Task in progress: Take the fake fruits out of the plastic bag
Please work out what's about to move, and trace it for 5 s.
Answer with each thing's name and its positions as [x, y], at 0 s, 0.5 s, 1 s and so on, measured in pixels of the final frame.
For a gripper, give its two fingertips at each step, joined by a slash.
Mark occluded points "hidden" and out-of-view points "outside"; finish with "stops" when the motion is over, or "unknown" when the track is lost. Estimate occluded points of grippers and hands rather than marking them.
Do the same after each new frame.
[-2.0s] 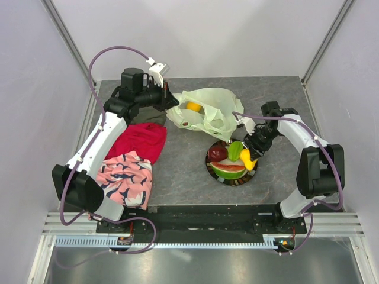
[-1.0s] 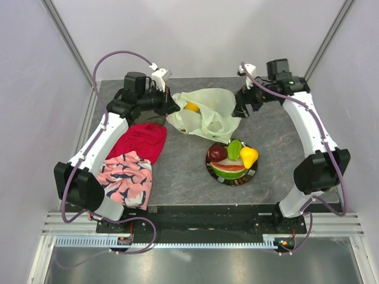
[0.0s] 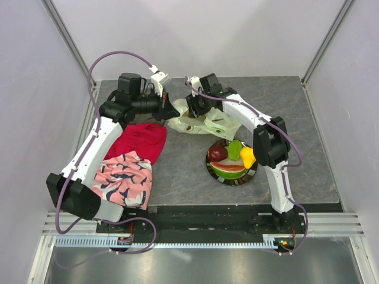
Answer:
pale green plastic bag: [205, 119] [203, 128] [196, 131] [186, 139] [185, 144] [184, 143] [184, 143] [185, 140] [181, 138] stops
orange-yellow lemon: [191, 113] hidden hidden [174, 137] [175, 146] [174, 145] [176, 144] [176, 142] [175, 142] [173, 144] [177, 138]
robot's left gripper: [180, 114]/[180, 114] [172, 136]/[172, 136] [172, 138]/[172, 138] [152, 137]/[152, 137] [160, 152]/[160, 152] [158, 130]/[158, 130] [157, 128]/[157, 128] [155, 131]/[155, 131] [147, 140]/[147, 140] [148, 151]/[148, 151] [150, 149]/[150, 149]
robot's right gripper: [189, 117]/[195, 113] [191, 130]/[199, 122] [188, 124]/[200, 114] [192, 134]/[201, 124] [180, 133]/[183, 124] [176, 138]/[177, 133] [169, 144]/[172, 138] [168, 142]/[177, 132] [168, 144]/[178, 135] [168, 149]/[178, 140] [170, 146]/[179, 138]

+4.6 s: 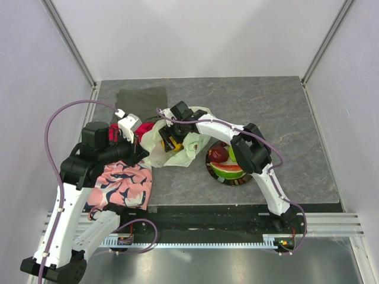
pale green plastic bag: [178, 138] [180, 139] [182, 139] [182, 136] [182, 136] [182, 136] [183, 138] [182, 135] [182, 131] [183, 131] [187, 133]
orange-yellow lemon: [172, 144] [178, 137] [194, 136] [230, 151] [233, 156] [235, 161] stops
yellow starfruit: hidden hidden hidden [188, 136] [188, 136] [188, 136] [188, 134] [190, 133] [194, 126] [188, 126] [188, 126]
robot's left gripper: [149, 152]/[149, 152] [151, 146]/[151, 146] [152, 135]/[152, 135] [150, 133]/[150, 133] [147, 132]/[147, 132] [149, 134]/[149, 134] [148, 127]/[148, 127] [148, 131]/[148, 131] [150, 138]/[150, 138] [152, 137]/[152, 137] [153, 135]/[153, 135]
robot's right gripper: [167, 150]/[177, 142] [171, 141]/[178, 131] [196, 135]/[203, 125] [230, 161]/[237, 151] [230, 167]/[239, 155] [214, 135]/[223, 121] [172, 140]/[176, 129] [179, 139]/[188, 126] [190, 132]/[201, 119] [192, 131]/[195, 127] [183, 118]/[188, 111]

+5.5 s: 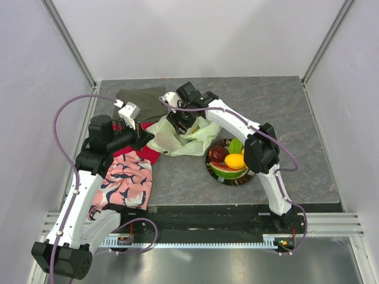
pale green plastic bag: [184, 135] [184, 133] [186, 132] [186, 131] [184, 131] [184, 129] [185, 127] [185, 128] [187, 125] [187, 125] [183, 125]
yellow starfruit: [189, 127] [186, 124] [186, 125] [186, 125] [185, 124] [185, 123] hidden [185, 127] [209, 111] [226, 133] [223, 138]
robot's left gripper: [154, 135]/[154, 135] [154, 135]/[154, 135] [155, 134]/[155, 134] [154, 130]/[154, 130] [152, 130]/[152, 130] [152, 131]/[152, 131] [151, 131]/[151, 131] [151, 129]/[151, 129] [150, 128]/[150, 128] [150, 128]/[150, 128] [147, 127]/[147, 127]
robot's right gripper: [178, 133]/[184, 125] [183, 130]/[193, 118] [180, 125]/[183, 121] [175, 124]/[179, 114] [181, 130]/[189, 120] [183, 129]/[192, 118] [184, 127]/[189, 120] [177, 133]/[180, 125] [192, 115]/[195, 107] [229, 145]/[230, 137] [220, 138]/[223, 131]

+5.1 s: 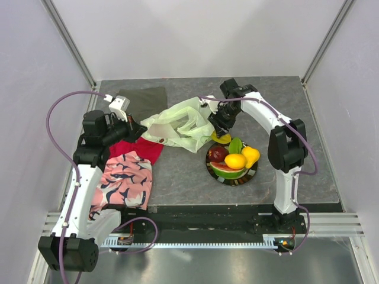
pale green plastic bag: [182, 125] [182, 125] [182, 125] [182, 125] [184, 124] [185, 126] [184, 124] [183, 119] [185, 118] [188, 117] [188, 115]
yellow starfruit: [221, 137] [220, 138] [221, 140] [223, 146] stops
robot's left gripper: [146, 127]/[146, 127] [146, 127]/[146, 127] [147, 128]/[147, 128] [147, 126]/[147, 126] [147, 126]/[147, 126] [148, 124]/[148, 124] [147, 118]/[147, 118] [148, 128]/[148, 128] [150, 132]/[150, 132] [157, 131]/[157, 131] [157, 127]/[157, 127]
robot's right gripper: [218, 137]/[221, 131] [215, 136]/[219, 131] [218, 140]/[223, 135] [220, 145]/[225, 140] [215, 137]/[224, 127] [188, 124]/[193, 115] [179, 129]/[185, 123] [201, 115]/[212, 105] [202, 120]/[211, 110] [204, 110]/[204, 110] [193, 112]/[193, 112]

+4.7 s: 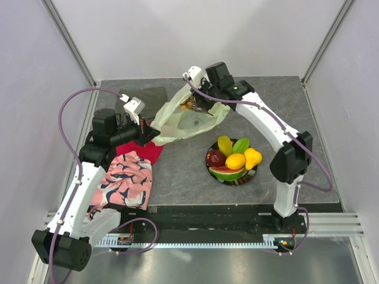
pale green plastic bag: [191, 115] [186, 115] [193, 119] [200, 123] [192, 119] [188, 118] [186, 120] stops
bunch of brown longans: [192, 105] [188, 121] [189, 119] [173, 123] [172, 131] [208, 141] [230, 147] [227, 146] [228, 145] [229, 141] [230, 145]
robot's left gripper: [159, 131]/[159, 131] [157, 115]/[157, 115] [160, 106]/[160, 106] [164, 106]/[164, 106] [149, 94]/[149, 94] [146, 94]/[146, 94] [145, 99]/[145, 99] [141, 100]/[141, 100] stops
robot's right gripper: [197, 105]/[197, 105] [195, 121]/[195, 121] [197, 119]/[197, 119] [179, 124]/[179, 124] [181, 132]/[181, 132] [221, 129]/[221, 129] [239, 147]/[239, 147] [237, 146]/[237, 146] [238, 143]/[238, 143] [238, 140]/[238, 140] [239, 145]/[240, 141]

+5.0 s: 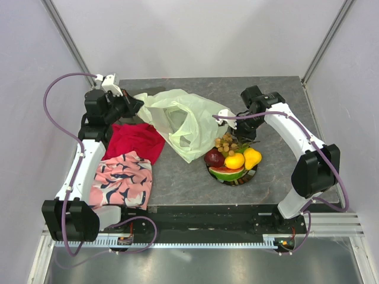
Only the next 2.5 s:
pale green plastic bag: [184, 121] [185, 121] [192, 108] [200, 95] [211, 105] [210, 106]
robot's left gripper: [142, 101]/[142, 101] [144, 102]/[144, 102] [148, 81]/[148, 81] [180, 46]/[180, 46] [171, 65]/[185, 68] [151, 66]/[170, 75]
robot's right gripper: [239, 144]/[239, 141] [240, 147]/[241, 138] [234, 123]/[244, 106] [238, 107]/[254, 94] [243, 106]/[261, 94] [259, 105]/[279, 96]

